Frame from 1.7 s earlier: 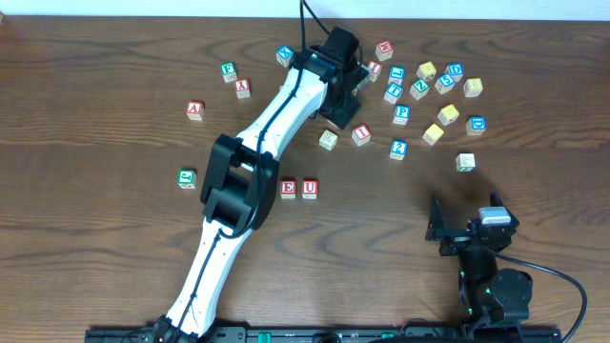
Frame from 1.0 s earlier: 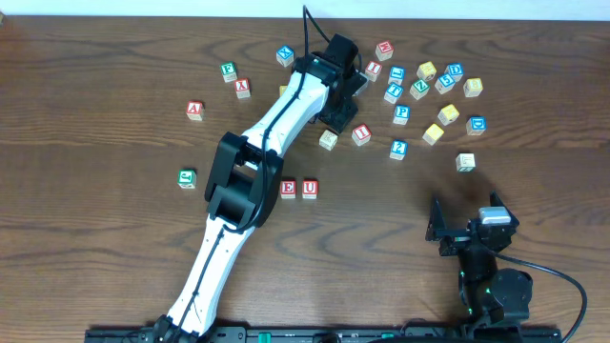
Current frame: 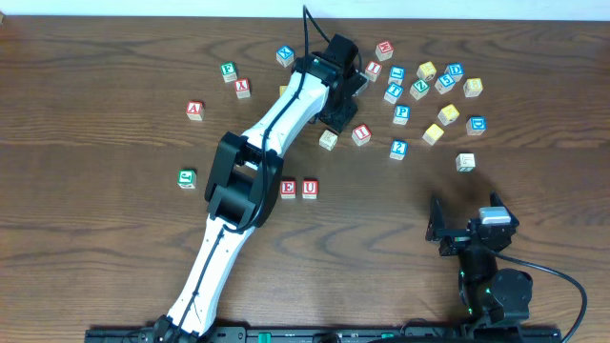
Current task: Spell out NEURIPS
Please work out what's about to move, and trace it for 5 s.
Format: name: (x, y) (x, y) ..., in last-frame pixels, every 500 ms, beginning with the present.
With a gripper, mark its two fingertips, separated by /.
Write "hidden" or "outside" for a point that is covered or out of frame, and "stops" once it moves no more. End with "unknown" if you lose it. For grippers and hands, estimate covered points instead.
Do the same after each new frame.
robot's left gripper: (329, 112)/(344, 124) (330, 107)/(346, 119) (330, 110)/(344, 121) (330, 111)/(342, 121) (332, 112)/(341, 119) (332, 112)/(341, 119) (332, 112)/(341, 119) (333, 111)/(341, 117) (337, 79)/(347, 85) (318, 90)/(329, 94) (329, 101)/(341, 106)

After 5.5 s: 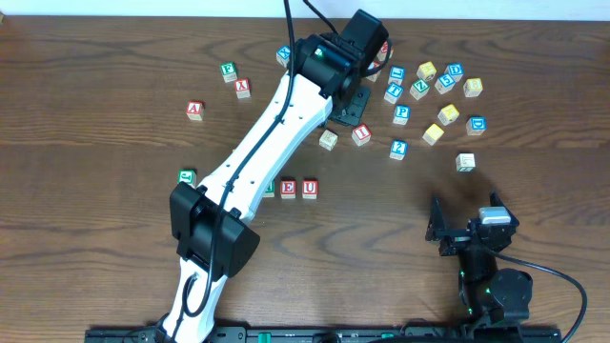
robot's left gripper: (330, 103)/(342, 108) (331, 93)/(343, 98) (312, 118)/(324, 122) (318, 147)/(330, 149) (332, 175)/(344, 177) (326, 185)/(337, 186) stops

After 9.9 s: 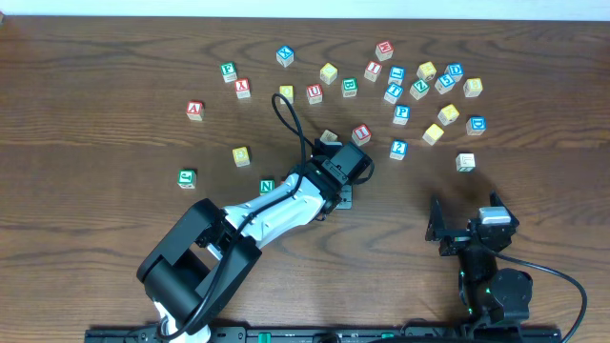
robot's left gripper: (319, 190)/(337, 191) (321, 188)/(339, 189) (321, 186)/(338, 188) (320, 185)/(337, 187) (321, 176)/(339, 178) (322, 157)/(342, 161) (317, 149)/(338, 153) (304, 147)/(325, 151) (273, 137)/(295, 139) (234, 130)/(255, 132) (203, 122)/(223, 125)

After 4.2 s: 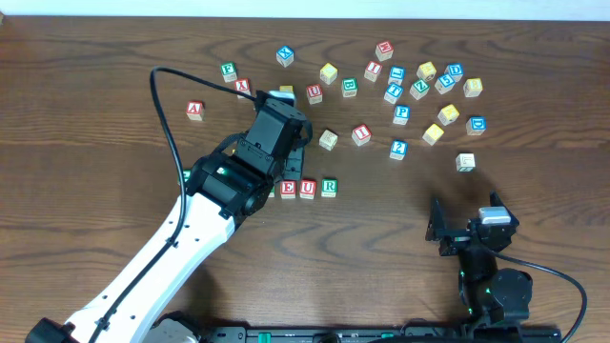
robot's left gripper: (269, 138)/(291, 142) (213, 126)/(234, 127) (200, 122)/(233, 127) (193, 120)/(241, 128) stops
robot's right gripper: (435, 197)/(487, 192) (435, 197)/(487, 192) (424, 199)/(476, 187) (432, 154)/(488, 137) (411, 102)/(458, 95) (352, 116)/(394, 101) (333, 120)/(372, 109) (334, 122)/(370, 112) (338, 126)/(375, 116) (342, 134)/(378, 124) (350, 130)/(386, 123)

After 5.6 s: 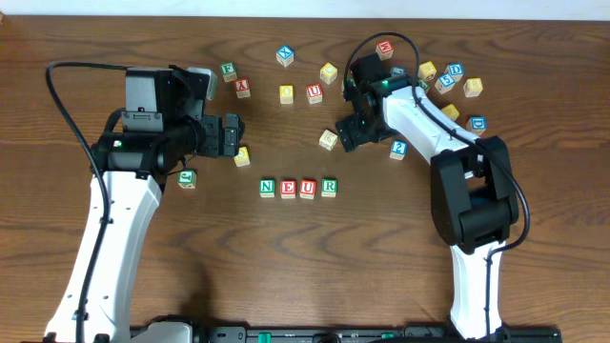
robot's right gripper: (345, 144)/(378, 133) (347, 143)/(375, 132) (349, 143)/(373, 133) (352, 136)/(369, 129) (354, 138)/(369, 133) (354, 141)/(368, 136) (358, 140)/(368, 136) (360, 139)/(368, 136) (365, 134)/(372, 132) (349, 152)/(356, 150) (353, 185)/(360, 183)

